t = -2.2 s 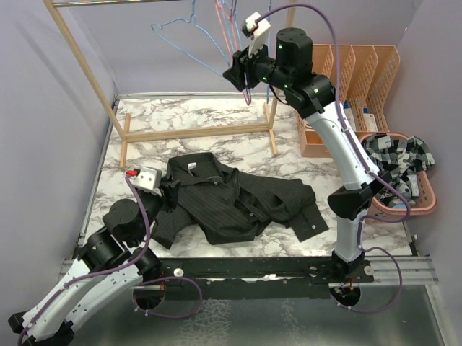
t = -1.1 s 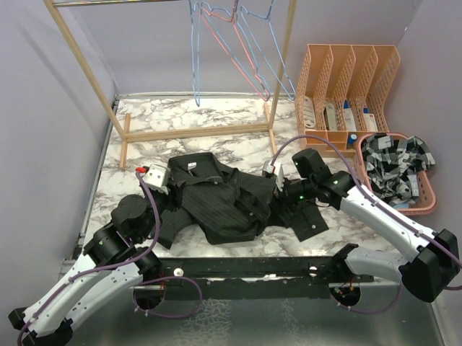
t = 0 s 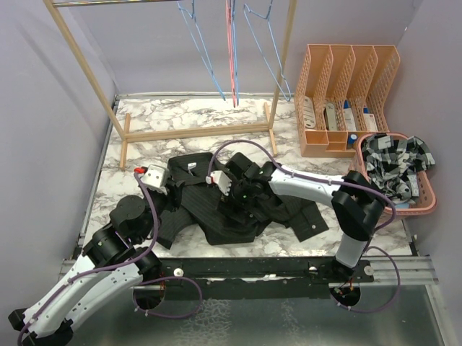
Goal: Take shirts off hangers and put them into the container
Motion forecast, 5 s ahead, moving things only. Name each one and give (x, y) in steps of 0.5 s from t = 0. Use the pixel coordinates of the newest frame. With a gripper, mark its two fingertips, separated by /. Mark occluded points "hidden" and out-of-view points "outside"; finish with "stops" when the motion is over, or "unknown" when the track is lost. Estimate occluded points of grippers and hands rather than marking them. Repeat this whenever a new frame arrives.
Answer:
dark pinstriped shirt: (235, 201) (253, 196) (300, 170) (340, 137) (366, 156) (359, 168) (359, 167) (361, 165) (364, 164) (368, 163) (368, 163)
robot's right gripper: (230, 224)/(235, 204) (246, 205)/(246, 205) (336, 100)/(336, 100) (390, 67)/(390, 67) (417, 133)/(417, 133) (378, 174)/(378, 174) (370, 179)/(370, 179) (372, 167)/(389, 163) (349, 148)/(368, 132) (307, 191)/(324, 176) (313, 172)/(327, 150)

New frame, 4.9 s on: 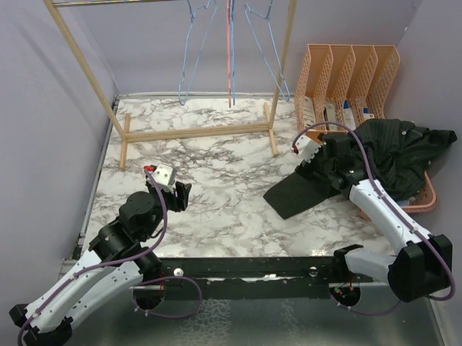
dark pinstriped shirt: (368, 163) (368, 163) (370, 163) (370, 164) (385, 153) (392, 153) (392, 155) (391, 159) (389, 160) (383, 169) (380, 168)
robot's right gripper: (313, 171)/(328, 150) (319, 183)/(328, 160) (335, 192)/(342, 173) (330, 165)/(330, 165) (404, 93)/(404, 93) (441, 135)/(441, 135) (461, 115)/(461, 115) (443, 163)/(443, 163) (420, 175)/(420, 175) (377, 195)/(380, 194) (393, 175)/(408, 171)

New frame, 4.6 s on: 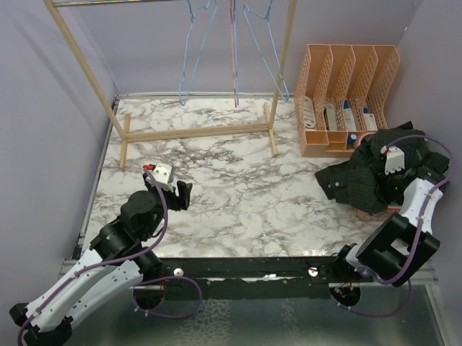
dark pinstriped shirt: (381, 172) (380, 168) (382, 167) (380, 165) (383, 162) (381, 161) (383, 159) (383, 159) (385, 157) (387, 155) (390, 153)
robot's right gripper: (377, 194)/(386, 192) (396, 172)/(412, 167) (390, 157)/(397, 156) (370, 182)/(375, 180) (375, 172)/(385, 169) (364, 144)/(384, 133) (317, 173)/(331, 152) (319, 172)/(328, 149) (340, 175)/(351, 154) (341, 166)/(341, 166) (381, 119)/(381, 119)

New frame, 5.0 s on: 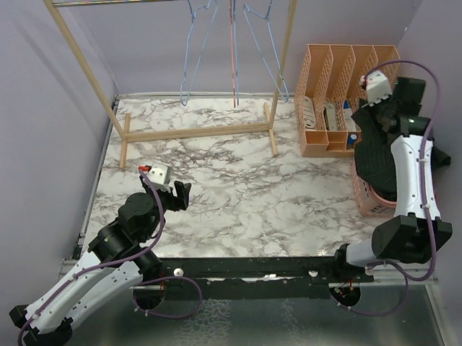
dark pinstriped shirt: (390, 153) (398, 159) (395, 165) (390, 171) (386, 177) stops
pink laundry basket: (393, 174) (393, 174) (388, 178) (383, 184) (377, 190) stops
robot's right gripper: (380, 118)/(380, 118) (385, 168)/(385, 168) (381, 171)/(381, 171) (383, 172)/(384, 172) (375, 161)/(404, 149) (355, 139)/(379, 125) (338, 155)/(361, 134) (338, 155)/(361, 134) (338, 155)/(361, 134) (337, 156)/(358, 137) (304, 164)/(317, 148)

